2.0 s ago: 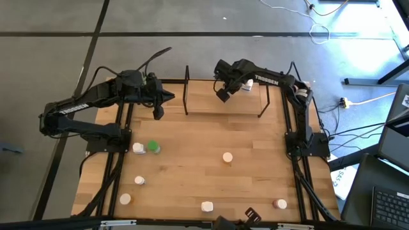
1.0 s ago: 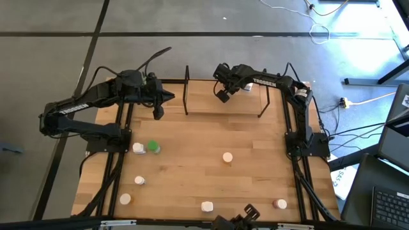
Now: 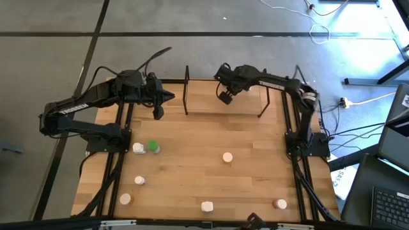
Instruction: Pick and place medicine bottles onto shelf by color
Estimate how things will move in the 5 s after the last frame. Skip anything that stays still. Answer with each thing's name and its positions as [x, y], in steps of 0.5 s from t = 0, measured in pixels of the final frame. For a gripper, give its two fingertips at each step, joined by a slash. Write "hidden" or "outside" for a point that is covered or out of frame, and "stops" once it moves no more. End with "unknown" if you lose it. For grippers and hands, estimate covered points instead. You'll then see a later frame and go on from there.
robot's left gripper: [175, 95]/[175, 96] [170, 98]/[170, 100] [159, 112]/[159, 113] [146, 132]/[146, 133] [144, 139]/[144, 140] [142, 141]/[142, 142] [142, 141]/[142, 142] [144, 137]/[144, 138] [144, 139]/[144, 140] stops
robot's right gripper: [234, 89]/[234, 89] [230, 95]/[230, 95] [226, 118]/[226, 118] [225, 131]/[225, 130] [225, 133]/[225, 132] [226, 135]/[226, 134] [223, 139]/[224, 133] [215, 139]/[216, 129] [211, 137]/[212, 127] [209, 140]/[209, 131] [223, 142]/[228, 135]

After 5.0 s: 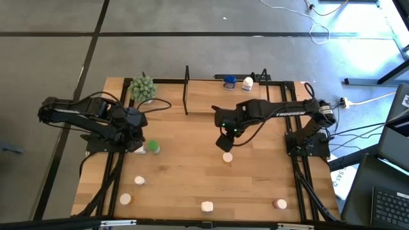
robot's left gripper: [145, 140]/[145, 141] [148, 141]/[149, 142] [150, 142]/[150, 143] [151, 140]/[151, 141] [151, 140]/[151, 141] [151, 140]/[151, 141] [151, 140]/[151, 141] [151, 140]/[151, 141] [152, 140]/[153, 141] [165, 142]/[164, 143] [164, 142]/[164, 144]
robot's right gripper: [223, 142]/[228, 135] [224, 145]/[227, 137] [228, 152]/[230, 142] [232, 147]/[232, 138] [226, 148]/[226, 139] [228, 150]/[229, 141] [229, 158]/[229, 149] stops

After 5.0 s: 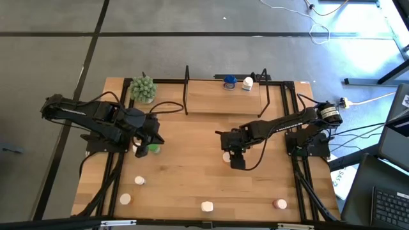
robot's left gripper: [164, 142]/[164, 144] [164, 142]/[164, 144] [164, 142]/[164, 144] [164, 142]/[164, 144] [164, 142]/[164, 144] [164, 142]/[164, 144] [164, 142]/[164, 144] [167, 136]/[166, 137] [168, 126]/[169, 127] [169, 115]/[169, 116] [168, 111]/[169, 112]
robot's right gripper: [230, 159]/[230, 151] [230, 160]/[230, 151] [228, 161]/[228, 149] [227, 164]/[228, 152] [226, 163]/[227, 154] [225, 161]/[227, 153] [221, 155]/[223, 147] [220, 137]/[224, 130] [225, 118]/[230, 112] [237, 102]/[242, 97] [243, 101]/[249, 96]

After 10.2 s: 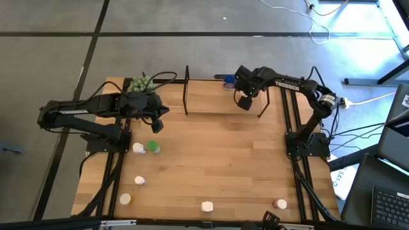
robot's right gripper: [245, 101]/[250, 93] [242, 94]/[247, 86] [230, 98]/[234, 92] [227, 99]/[227, 99] [233, 101]/[233, 101] [236, 101]/[236, 101] [233, 98]/[233, 98] [237, 98]/[237, 98] [240, 99]/[240, 99] [235, 98]/[235, 98] [239, 93]/[239, 93]

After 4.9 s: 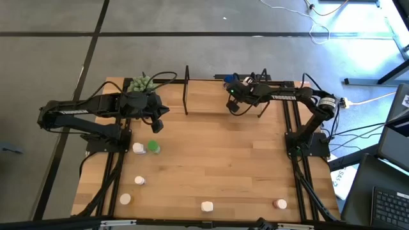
robot's left gripper: [170, 109]/[170, 110] [170, 109]/[170, 110] [168, 108]/[169, 109] [165, 121]/[165, 122] [146, 142]/[146, 143] [144, 144]/[144, 144] [145, 142]/[145, 143] [145, 142]/[145, 143] [145, 142]/[145, 143] [147, 142]/[147, 143] [151, 142]/[150, 143]
robot's right gripper: [238, 93]/[238, 93] [236, 99]/[236, 99] [230, 102]/[230, 102] [229, 121]/[229, 121] [233, 132]/[233, 131] [232, 130]/[233, 129] [235, 141]/[235, 140] [261, 162]/[261, 161] [274, 171]/[279, 166] [284, 184]/[291, 179] [279, 198]/[287, 196]

